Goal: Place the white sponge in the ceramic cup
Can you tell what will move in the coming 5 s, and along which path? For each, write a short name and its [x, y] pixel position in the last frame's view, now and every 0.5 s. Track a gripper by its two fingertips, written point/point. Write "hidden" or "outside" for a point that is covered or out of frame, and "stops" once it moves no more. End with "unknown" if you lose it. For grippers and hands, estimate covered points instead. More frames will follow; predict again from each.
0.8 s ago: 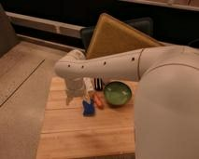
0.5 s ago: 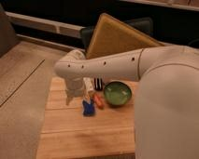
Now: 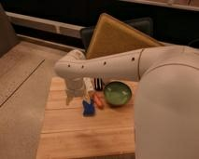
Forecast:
robot's right gripper: [69, 105]/[89, 103] [69, 105]/[89, 102] [69, 105]/[89, 103] [69, 104]/[88, 102] [58, 95]/[76, 89] [58, 95]/[76, 89] [66, 104]/[82, 98] [71, 108]/[86, 102] [77, 110]/[92, 104] [79, 109]/[94, 105] [80, 108]/[91, 105]

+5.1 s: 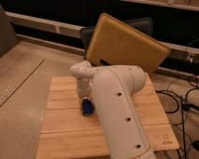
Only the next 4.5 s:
blue sponge: [87, 107] [84, 102] [83, 82] [94, 75] [95, 74] [108, 70] [109, 67] [107, 67] [108, 69] [109, 69]
robot's right gripper: [81, 108]/[90, 105] [83, 100]/[84, 100] [81, 81]/[82, 81] [93, 71]/[94, 71] [94, 71]/[95, 70] [107, 66]/[108, 66] [111, 61]/[112, 61] [103, 61]/[104, 60] [105, 65]/[108, 64] [101, 68]/[114, 63]

